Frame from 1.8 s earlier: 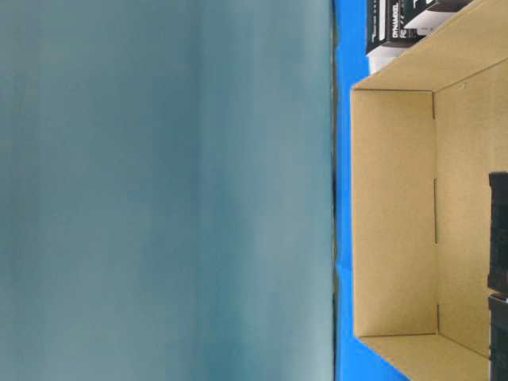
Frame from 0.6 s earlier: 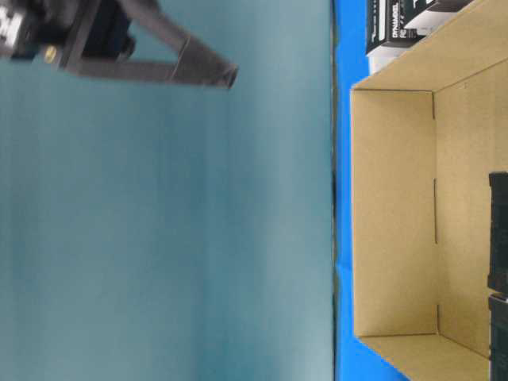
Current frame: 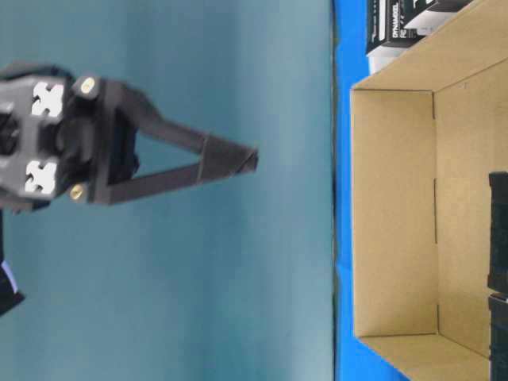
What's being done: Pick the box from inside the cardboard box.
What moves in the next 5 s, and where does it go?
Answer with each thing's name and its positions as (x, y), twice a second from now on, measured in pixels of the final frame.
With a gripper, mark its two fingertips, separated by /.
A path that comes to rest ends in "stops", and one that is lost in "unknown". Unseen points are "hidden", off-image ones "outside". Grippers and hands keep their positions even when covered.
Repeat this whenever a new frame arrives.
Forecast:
black Dynamixel box with white label: (502, 232) (502, 232) (502, 232) (502, 232) (502, 232) (502, 232) (502, 232) (497, 229) (486, 220) (474, 212) (466, 204)
black robot gripper: (255, 160)/(257, 156) (271, 202)/(273, 196) (316, 218)/(322, 209) (397, 223)/(379, 216) (466, 246)/(438, 235) (506, 263)/(478, 247) (506, 264)/(492, 249) (500, 255)/(498, 243) (478, 241)/(472, 231) (456, 227)/(445, 219) (386, 216)/(374, 209)

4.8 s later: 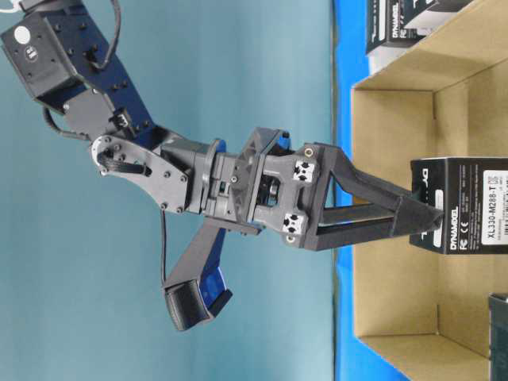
black Dynamixel box with white label: (467, 206) (464, 199) (461, 193) (461, 193) (461, 193) (461, 193) (461, 193) (462, 193) (462, 194) (422, 193) (222, 151)
black robot gripper: (442, 218)/(429, 211) (286, 212)/(277, 206) (163, 202)/(157, 198) (172, 177)/(163, 177) (235, 173)/(221, 172) (333, 181)/(314, 177) (431, 189)/(407, 182) (481, 193)/(454, 186) (496, 193)/(470, 188) (453, 190)/(432, 187) (240, 148)/(230, 150)

